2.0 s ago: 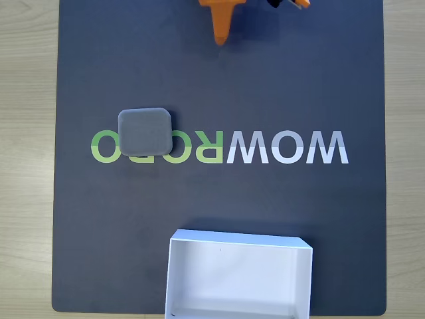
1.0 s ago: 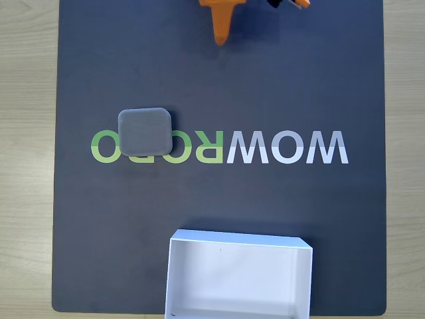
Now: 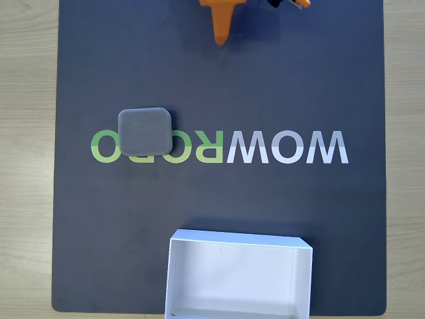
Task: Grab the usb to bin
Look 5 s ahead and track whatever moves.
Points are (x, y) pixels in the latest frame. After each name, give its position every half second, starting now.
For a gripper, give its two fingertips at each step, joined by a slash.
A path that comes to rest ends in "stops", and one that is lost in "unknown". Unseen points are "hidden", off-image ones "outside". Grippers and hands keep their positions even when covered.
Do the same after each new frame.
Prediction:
gray rounded square USB case: (145, 132) (145, 132) (145, 132) (145, 132) (145, 132) (145, 132) (145, 132) (145, 132) (145, 132) (146, 132) (153, 122)
gripper: (221, 36)/(221, 36) (221, 36)/(221, 36) (221, 36)/(221, 36) (217, 62)/(217, 62) (143, 77)/(143, 77) (135, 72)/(138, 81) (146, 63)/(168, 123) (146, 91)/(166, 146) (147, 102)/(166, 155) (147, 101)/(165, 152) (148, 103)/(159, 133)

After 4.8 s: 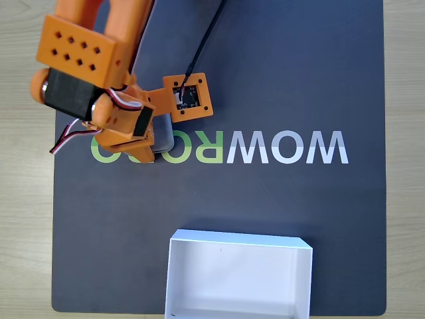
gray rounded square USB case: (146, 131) (164, 110) (183, 88) (220, 140) (234, 245) (205, 300) (211, 290) (213, 284) stops
gripper: (148, 103)/(160, 135) (140, 108)/(151, 140) (181, 94)/(212, 131) (223, 87)/(233, 132) (242, 239)/(254, 288) (211, 273)/(218, 318) (209, 257)/(220, 299) (211, 243)/(229, 308) (210, 241)/(212, 255) (209, 64)/(209, 65) (211, 35)/(212, 35)

